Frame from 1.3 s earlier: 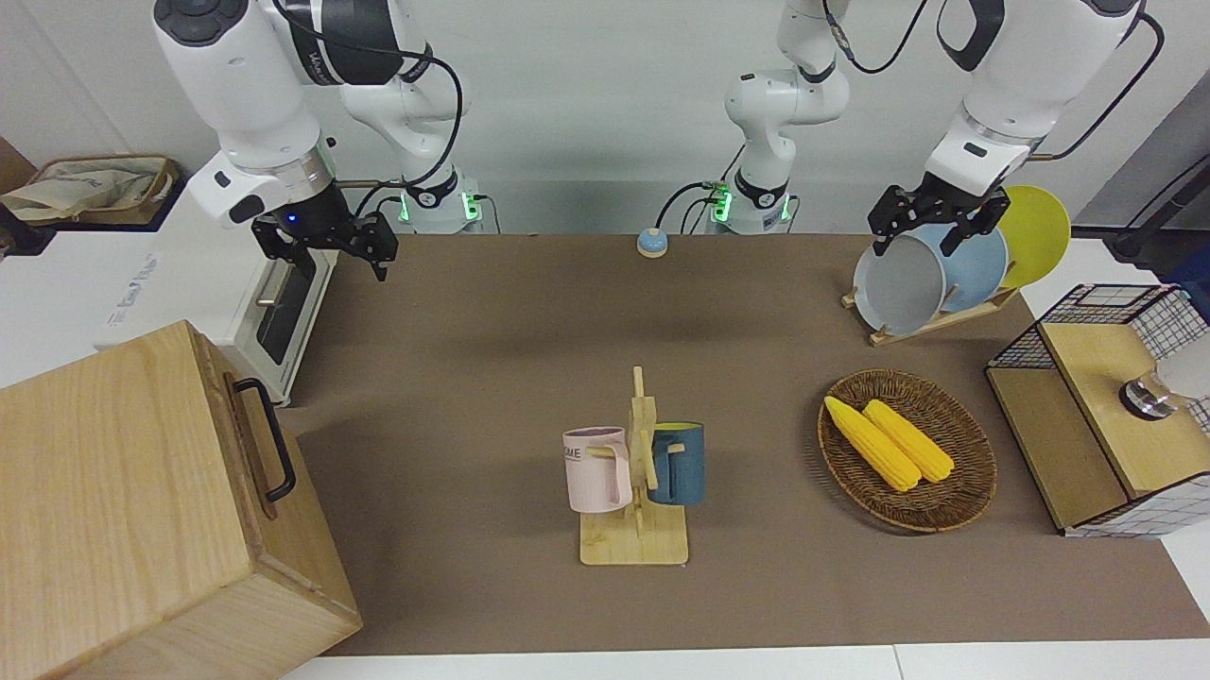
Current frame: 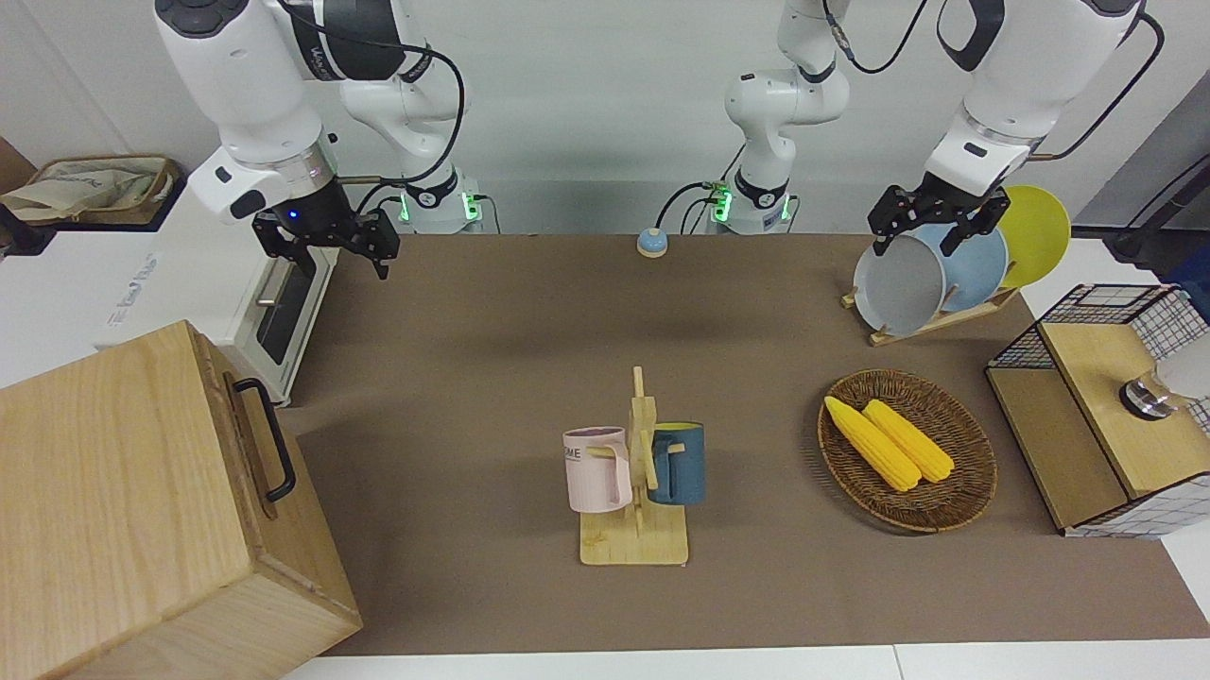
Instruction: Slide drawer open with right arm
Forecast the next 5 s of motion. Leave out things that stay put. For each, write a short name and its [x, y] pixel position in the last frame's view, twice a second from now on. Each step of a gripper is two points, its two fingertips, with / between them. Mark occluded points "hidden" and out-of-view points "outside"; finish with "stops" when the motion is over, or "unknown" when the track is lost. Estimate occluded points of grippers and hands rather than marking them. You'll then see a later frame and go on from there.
left gripper: [284, 272]/[384, 280] [291, 273]/[386, 284] [298, 273]/[389, 289] [308, 279]/[391, 300] [323, 306]/[389, 340] [334, 345]/[387, 381] [350, 376]/[389, 408] [350, 386]/[384, 417] [333, 393]/[363, 427] [297, 421]/[329, 453] [281, 431]/[306, 456]

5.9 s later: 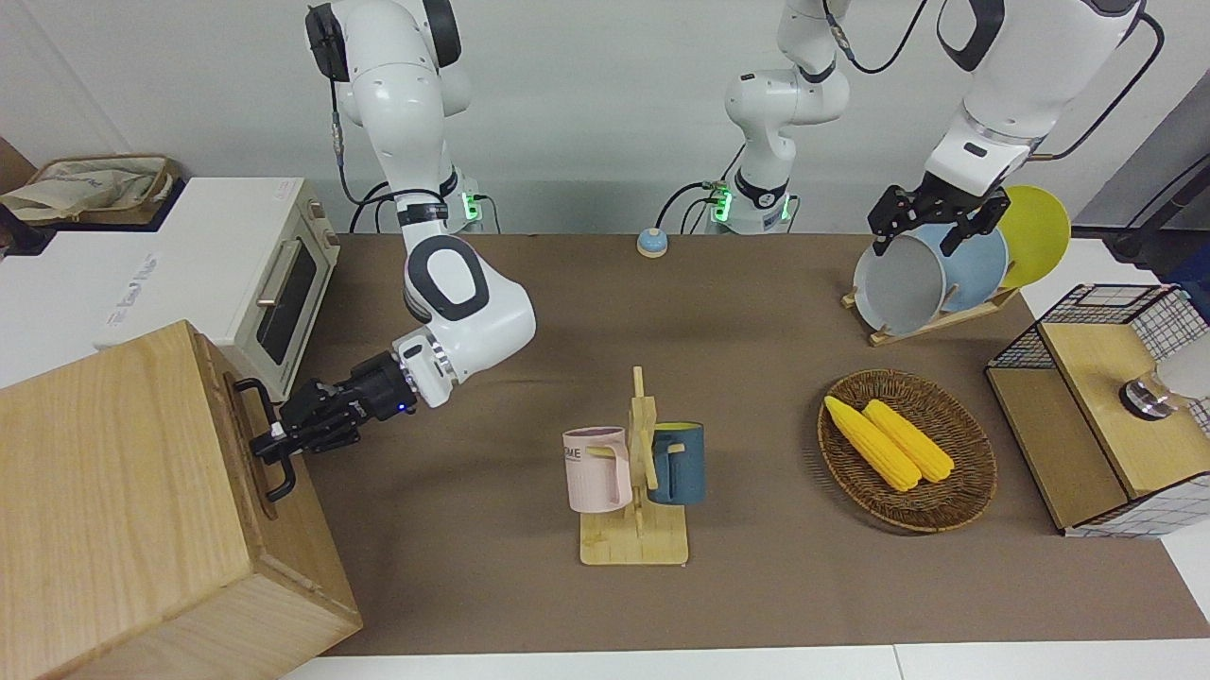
wooden drawer with black handle: [163, 501] [163, 501] [200, 485] [255, 460] [307, 435] [340, 420] [347, 416] stops
small green packet: hidden hidden hidden [303, 408] [361, 383] [397, 367] [404, 363] stops
left gripper: [253, 446]/[265, 459] [255, 446]/[265, 459] [296, 426]/[307, 441] [358, 399]/[368, 414] [415, 375]/[424, 390] [451, 358]/[461, 373] [459, 354]/[468, 369] [464, 343]/[476, 370] [468, 332]/[485, 372] [500, 311]/[521, 352] [529, 287]/[557, 327]

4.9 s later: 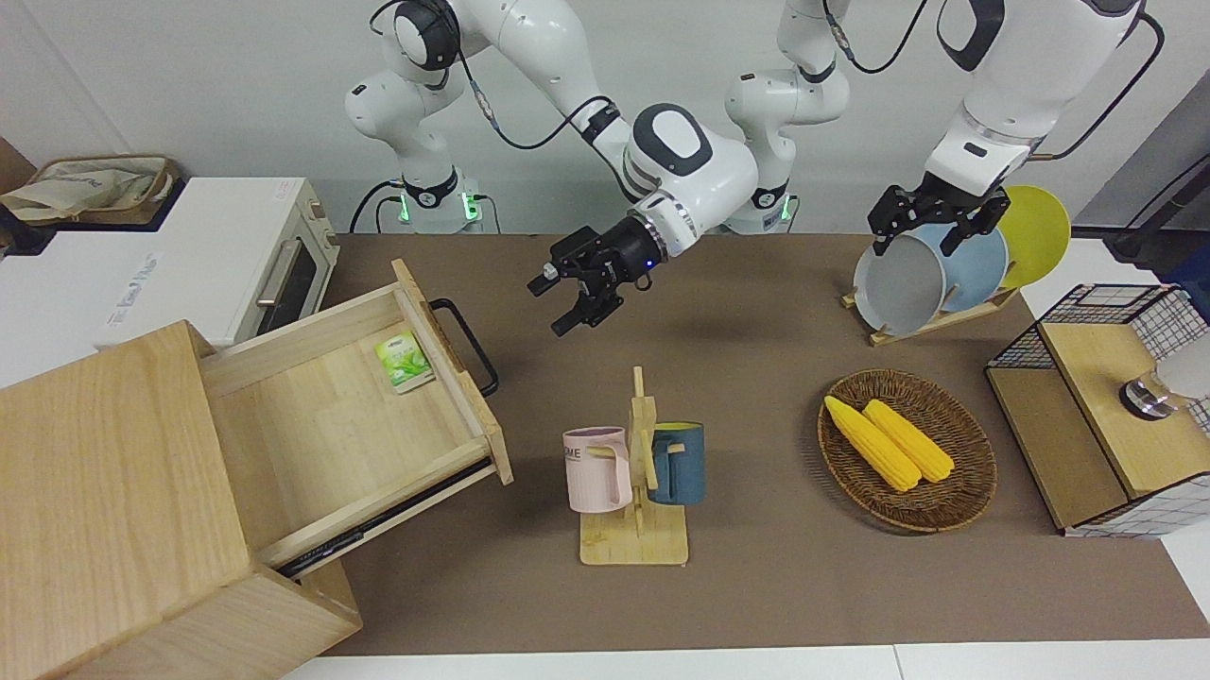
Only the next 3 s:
left gripper: [531, 291]/[556, 332] [515, 261]/[563, 295] [449, 253]/[516, 276] [388, 254]/[469, 268] [343, 269]/[429, 277] [297, 284]/[389, 287] [270, 293]/[365, 293]

